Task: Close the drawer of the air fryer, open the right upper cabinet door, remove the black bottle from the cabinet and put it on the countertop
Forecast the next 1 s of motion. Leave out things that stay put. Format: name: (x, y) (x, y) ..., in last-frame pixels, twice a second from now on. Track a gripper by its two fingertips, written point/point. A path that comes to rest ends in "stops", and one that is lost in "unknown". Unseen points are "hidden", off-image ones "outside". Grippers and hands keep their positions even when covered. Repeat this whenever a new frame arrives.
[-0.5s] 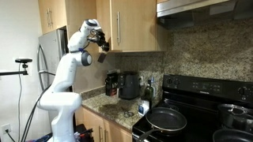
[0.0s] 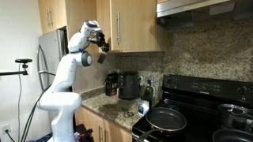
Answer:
small black bottle: (102, 57) (105, 65) (107, 70)
gripper: (104, 51)/(108, 52) (107, 60)/(111, 61) (108, 63)/(112, 65)

